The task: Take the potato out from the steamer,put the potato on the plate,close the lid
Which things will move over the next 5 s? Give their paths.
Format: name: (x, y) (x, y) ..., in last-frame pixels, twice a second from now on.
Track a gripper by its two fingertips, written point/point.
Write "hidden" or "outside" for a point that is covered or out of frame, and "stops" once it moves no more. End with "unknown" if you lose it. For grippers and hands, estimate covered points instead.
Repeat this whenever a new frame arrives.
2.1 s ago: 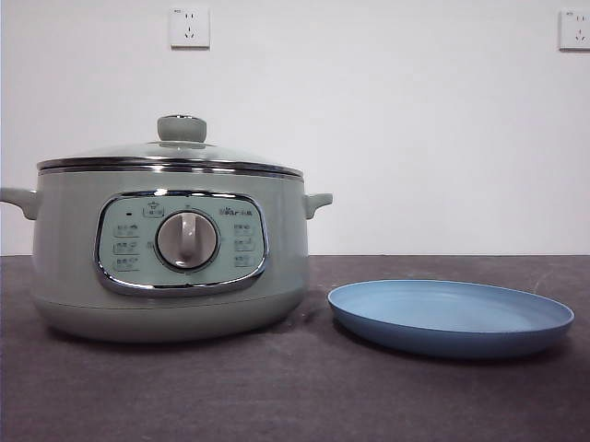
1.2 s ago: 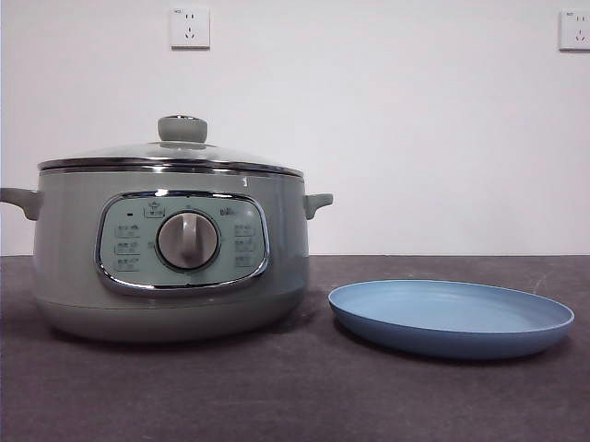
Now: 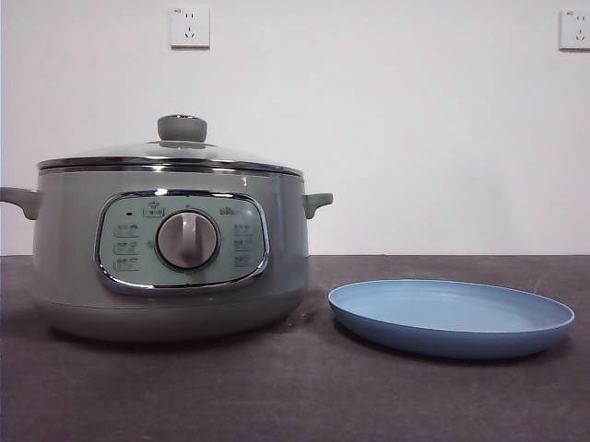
left gripper: outside (156, 72)/(216, 47) (152, 142)/(212, 130) (161, 139)/(204, 137) (159, 121)/(202, 122) outside outside outside outside outside outside
right gripper: outside outside outside outside outside outside outside (138, 128)/(228, 161) (135, 203)/(219, 225) (187, 125)/(244, 141) (262, 3)/(316, 18)

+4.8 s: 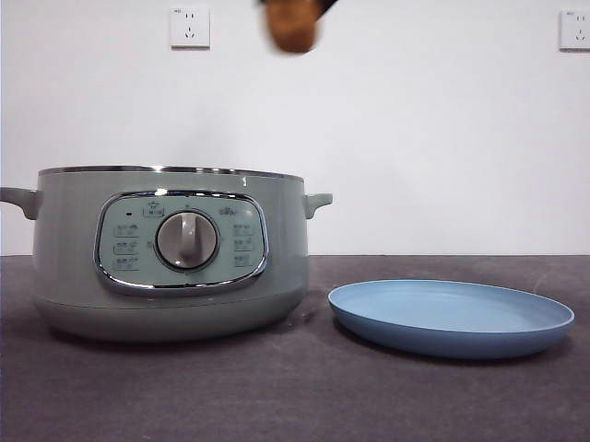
glass lid with knob: hidden hidden hidden hidden hidden hidden (200, 18) (200, 78) (206, 141) (185, 155) (163, 153)
orange-brown potato: (291, 18) (452, 7) (459, 168) (457, 292) (463, 296) (467, 297) (470, 297) (473, 297) (475, 297) (469, 297) (465, 297)
left gripper: outside outside outside outside outside outside outside (195, 79)/(232, 84) (192, 120)/(229, 118) (171, 140)/(211, 137) (153, 140)/(195, 140)
right gripper: (262, 3)/(316, 18) outside outside (415, 283)/(480, 280) (411, 284)/(486, 281) (403, 179)/(471, 188) outside outside outside outside outside

